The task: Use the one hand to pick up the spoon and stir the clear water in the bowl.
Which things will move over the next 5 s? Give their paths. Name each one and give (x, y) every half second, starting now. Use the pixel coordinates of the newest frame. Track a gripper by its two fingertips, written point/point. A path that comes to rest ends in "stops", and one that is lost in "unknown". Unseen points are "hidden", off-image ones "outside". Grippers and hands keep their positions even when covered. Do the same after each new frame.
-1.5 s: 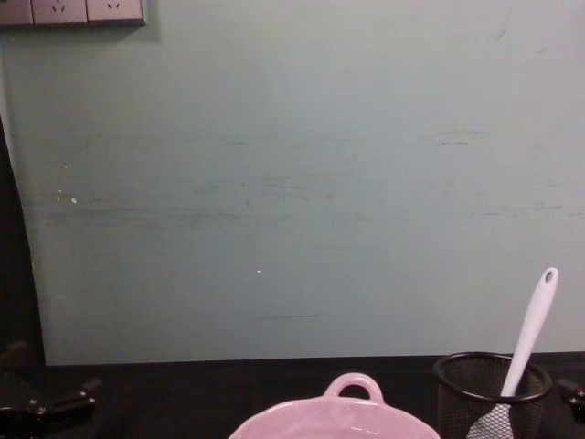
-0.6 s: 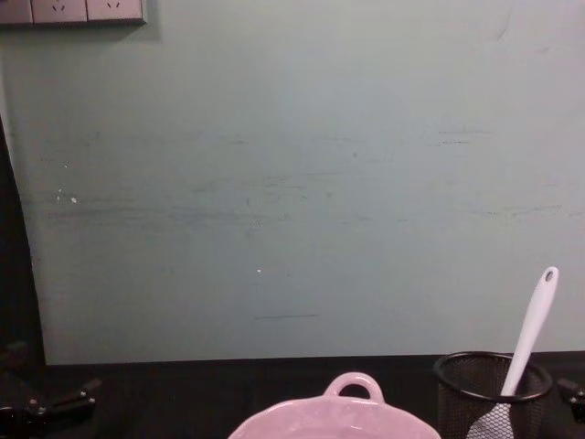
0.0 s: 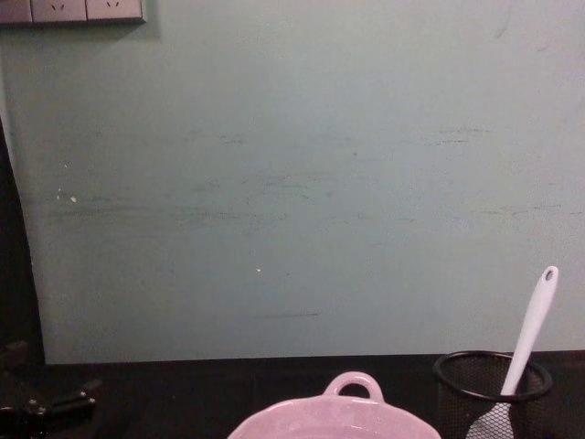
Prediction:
white spatula spoon: (516, 371) (516, 371) (516, 371) (516, 371) (514, 371) (498, 329) (473, 258) (447, 187) (375, 255) (342, 350) (298, 369)
robot's right gripper: outside (566, 271)/outside (524, 273)/(568, 307) (515, 270)/(558, 303) (523, 278)/(548, 297) (536, 285)/(543, 290) (547, 199)/(552, 201) (517, 37)/(522, 38) (373, 149)/(379, 148) (343, 265)/(349, 261) (295, 288)/(301, 284)

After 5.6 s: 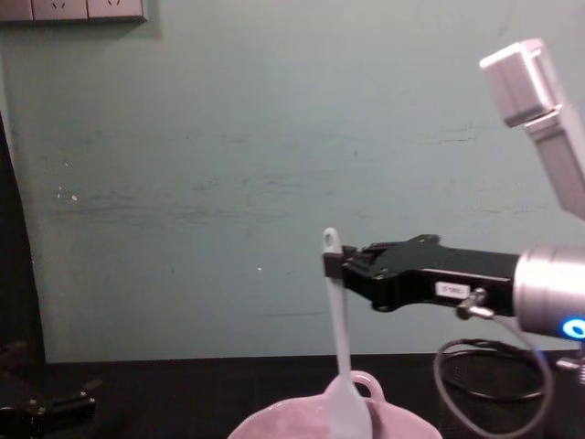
white spatula spoon: (343, 346) (342, 353) (278, 364) (327, 348) (343, 354) (300, 368) (319, 342) (354, 337) (336, 360) (303, 364) (343, 350)
robot's right gripper: (331, 261)/(337, 257) (336, 265)/(342, 260) (278, 275)/(286, 272) (322, 257)/(329, 253) (338, 266)/(345, 262) (288, 278)/(295, 274) (313, 253)/(321, 249) (358, 249)/(366, 245) (328, 277)/(335, 273) (296, 278)/(304, 274) (345, 263)/(353, 259)

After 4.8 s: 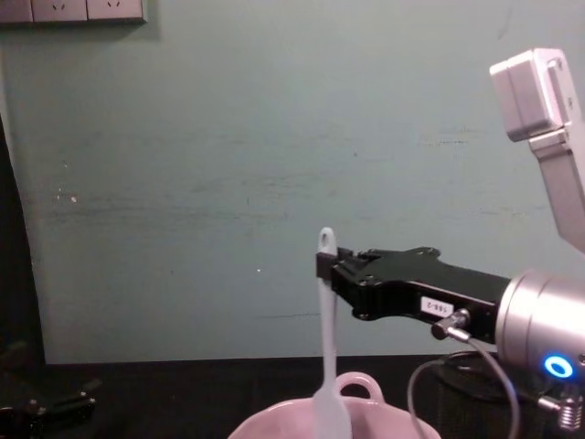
white spatula spoon: (329, 348) (365, 355) (303, 377) (343, 362) (383, 348) (333, 372) (318, 364) (344, 348) (341, 355) (301, 359) (331, 339)
robot's right gripper: (324, 261)/(332, 258) (361, 266)/(369, 263) (305, 286)/(313, 283) (323, 270)/(331, 267) (380, 263)/(388, 260) (342, 294)/(350, 292) (302, 278)/(310, 275) (353, 258)/(361, 254) (339, 278)/(347, 274) (291, 268)/(299, 265) (329, 250)/(337, 246)

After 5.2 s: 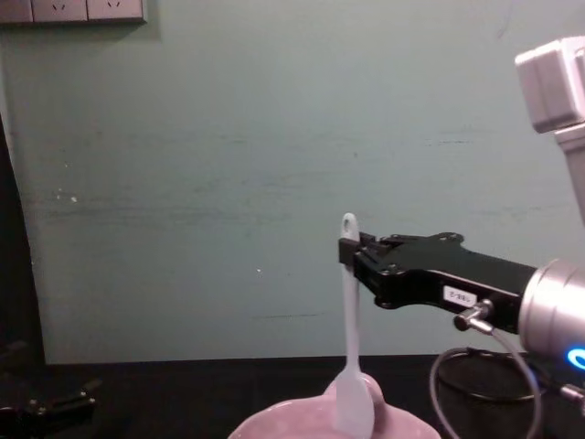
white spatula spoon: (352, 333) (357, 357) (337, 357) (320, 357) (320, 356) (321, 355) (331, 347) (356, 327) (439, 227) (498, 267) (515, 315)
robot's right gripper: (346, 247)/(354, 243) (352, 270)/(360, 266) (312, 284)/(321, 281) (333, 265)/(341, 261) (360, 273)/(368, 269) (307, 282)/(315, 279) (333, 268)/(341, 265) (355, 230)/(364, 227) (454, 121)/(462, 121) (539, 133)/(547, 135) (536, 212)/(543, 214)

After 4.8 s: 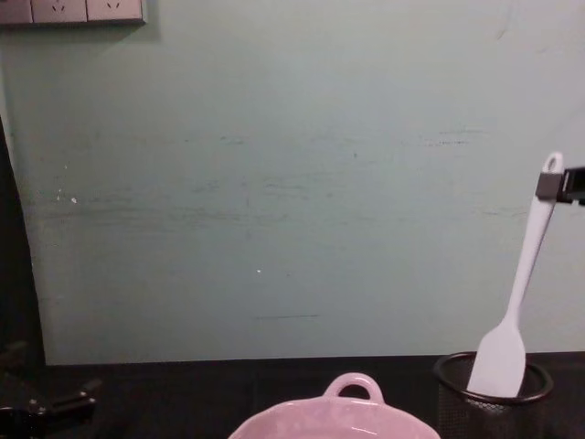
white spatula spoon: (517, 296) (512, 337) (511, 356) (509, 362) (507, 366) (513, 368) (518, 369) stops
robot's right gripper: (544, 185)/(551, 188) (531, 240)/(537, 242) (532, 260)/(538, 262) (529, 271)/(535, 273) (528, 271)/(535, 274) (513, 265)/(541, 278) (505, 261)/(552, 282) (514, 283)/(566, 287) (542, 300)/outside outside outside

